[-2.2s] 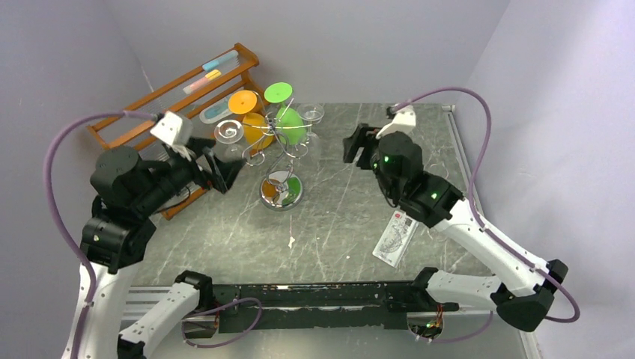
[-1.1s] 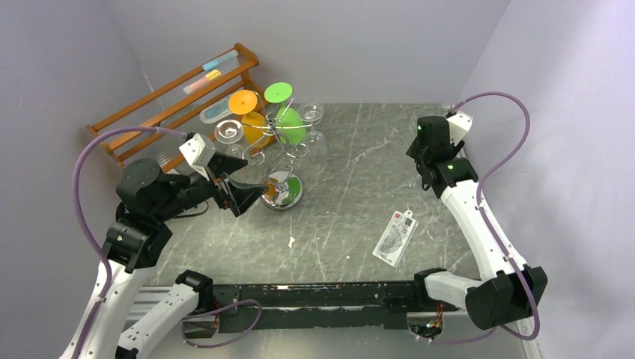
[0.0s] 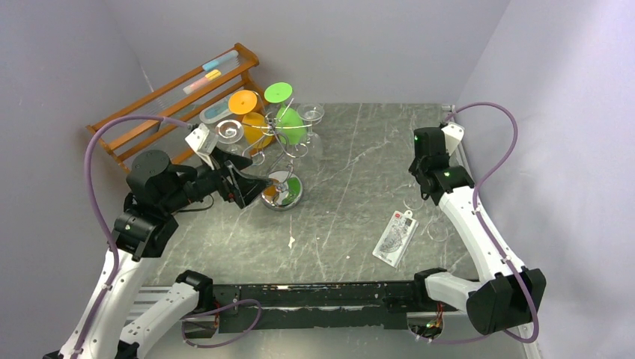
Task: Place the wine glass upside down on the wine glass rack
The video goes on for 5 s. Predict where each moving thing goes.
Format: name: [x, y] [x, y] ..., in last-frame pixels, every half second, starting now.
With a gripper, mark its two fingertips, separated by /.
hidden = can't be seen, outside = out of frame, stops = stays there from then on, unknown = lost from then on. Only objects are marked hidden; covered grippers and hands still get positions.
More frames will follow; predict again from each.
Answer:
clear wine glass: [417, 190] [420, 166] [423, 137] [420, 125] [413, 121] [403, 121] [398, 118] [391, 119] [366, 143] [359, 174] [359, 184]
robot's left gripper: [252, 162]/[271, 180] [250, 142]/[269, 155] [284, 112]/[295, 118] [346, 114]/[358, 112] [366, 111]/[376, 99] [370, 100]/[377, 90] [375, 84]/[376, 82] [367, 82]/[367, 82] [357, 107]/[357, 107] [368, 151]/[368, 152] [370, 162]/[370, 163]
robot's right gripper: [424, 165]/[424, 165] [422, 148]/[422, 148] [440, 140]/[440, 140] [453, 138]/[453, 138] [442, 138]/[442, 138] [436, 140]/[436, 140] [434, 144]/[434, 144] [424, 151]/[429, 149] [423, 158]/[439, 155] [374, 170]/[385, 152] [366, 187]/[368, 167]

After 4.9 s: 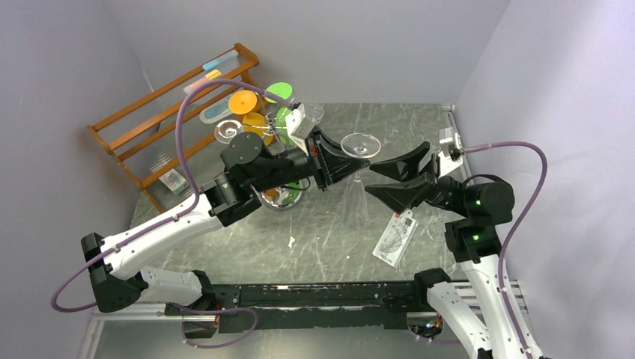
clear wine glass: [357, 182] [362, 189] [365, 192] [360, 192] [367, 189] [371, 188] [369, 193] [367, 192] [362, 187] [354, 175] [334, 160]
robot's left gripper: [369, 159]/[369, 160] [377, 169]/[378, 170] [382, 173]/[382, 174] [378, 167]/[381, 182] [351, 162]/[360, 187] [347, 161]/[360, 166] [361, 165]/[369, 166] [364, 171]/[368, 171] [362, 173]/[363, 173] [351, 150]/[352, 150] [330, 142]/[330, 141]
robot's right gripper: [366, 185]/[370, 166] [365, 185]/[365, 173] [360, 185]/[360, 181] [354, 181]/[354, 181] [365, 170]/[366, 169] [362, 176]/[363, 176] [359, 184]/[359, 184] [358, 184]/[358, 183] [355, 188]/[359, 178] [354, 194]/[365, 172] [364, 188]/[378, 167]

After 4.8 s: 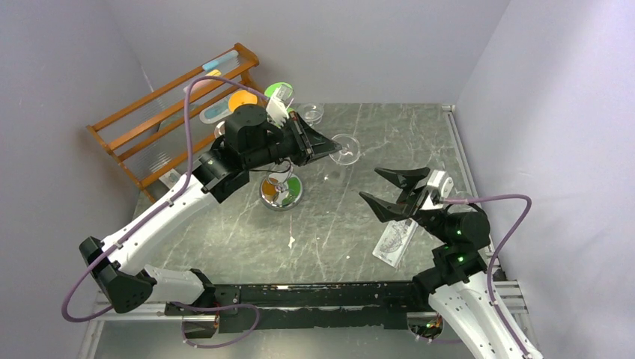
clear wine glass: [340, 164] [323, 153] [309, 148] [299, 151] [291, 155] [292, 161] [295, 167] [295, 168] [299, 170] [302, 165] [305, 164]
robot's left gripper: [339, 146]/[340, 146] [317, 135]/[317, 134] [303, 131]/[304, 130] [297, 130]/[297, 129] [289, 135]/[289, 134] [291, 140]/[291, 140] [299, 143]/[300, 143] [296, 144]/[296, 143] [301, 148]/[302, 147] [303, 144]/[305, 142] [293, 144]/[305, 133]
robot's right gripper: [361, 191]/[375, 169] [365, 186]/[380, 166] [366, 184]/[382, 164] [367, 183]/[383, 163] [367, 182]/[383, 163] [368, 181]/[384, 162] stops

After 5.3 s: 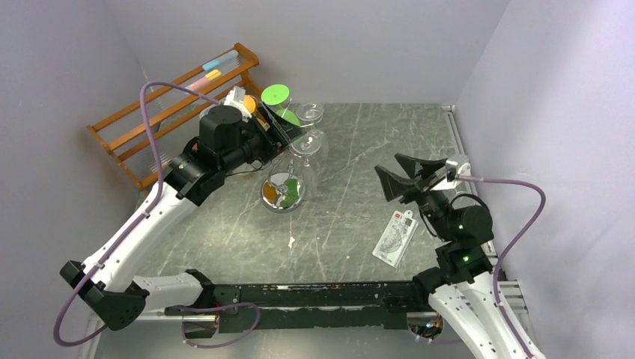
clear wine glass: [443, 220] [443, 220] [443, 220] [443, 220] [443, 220] [442, 195] [426, 127] [418, 109] [413, 115] stops
robot's left gripper: [287, 145]/[303, 131] [269, 140]/[289, 139] [260, 145]/[283, 157] [259, 145]/[282, 159] [260, 146]/[283, 159] [266, 139]/[287, 148] [297, 112]/[313, 116] [344, 109]/[358, 105] [370, 91]/[382, 84] [375, 77]/[380, 74] [386, 79]/[390, 77]
robot's right gripper: [378, 165]/[396, 154] [422, 141]/[443, 152] [444, 168]/[463, 180] [454, 183]/[464, 191] [455, 189]/[455, 189] [451, 164]/[451, 164] [454, 130]/[454, 130] [449, 131]/[449, 131] [449, 141]/[449, 141] [444, 146]/[444, 145] [439, 147]/[439, 147]

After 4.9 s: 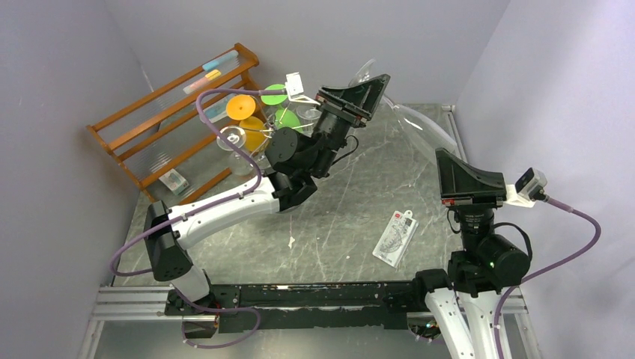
clear wine glass: [411, 116] [409, 118] [403, 119] [364, 131] [333, 152] [303, 173] [288, 184] [284, 185] [280, 185] [277, 185] [274, 186]
robot's left gripper: [383, 78]/[388, 74] [391, 83]/[394, 81] [396, 95]/[397, 95] [370, 112]/[371, 113] [332, 152]/[334, 154] [297, 173]/[299, 175] [286, 182]/[288, 183] [281, 175]/[283, 176] stops
robot's right gripper: [440, 147]/[440, 147] [439, 148]/[439, 148] [437, 147]/[437, 145] [429, 152]/[440, 154] [405, 142]/[423, 139] [382, 141]/[397, 135] [374, 142]/[384, 135] [319, 162]/[328, 154] [291, 165]/[300, 166] [290, 161]/[295, 166] [282, 168]/[282, 168]

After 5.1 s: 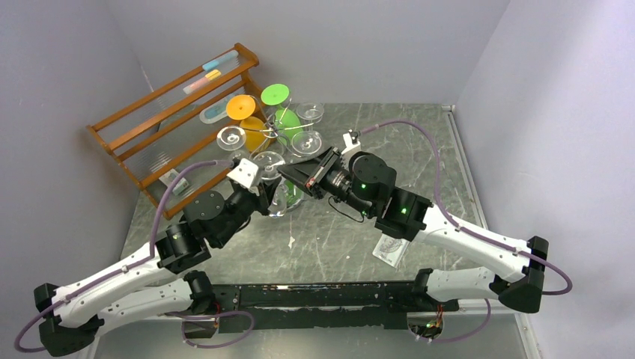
clear wine glass: [274, 186] [275, 181] [279, 180] [279, 178] [277, 174] [275, 170] [271, 170] [270, 172] [271, 174] [272, 177] [274, 179]
robot's left gripper: [276, 174]/[279, 175] [258, 174]/[279, 185] [234, 172]/[256, 178] [214, 168]/[234, 166] [213, 170]/[233, 166] [216, 171]/[236, 166] [216, 173]/[238, 167] [214, 173]/[236, 167] [204, 172]/[228, 165] [197, 171]/[222, 165] [182, 167]/[212, 163]
robot's right gripper: [281, 168]/[281, 168] [284, 164]/[284, 164] [289, 165]/[289, 165] [287, 162]/[287, 162] [280, 156]/[280, 156] [280, 151]/[280, 151] [272, 151]/[272, 151] [263, 154]/[263, 154] [272, 157]/[272, 157] [275, 161]/[275, 161] [282, 157]/[289, 171]

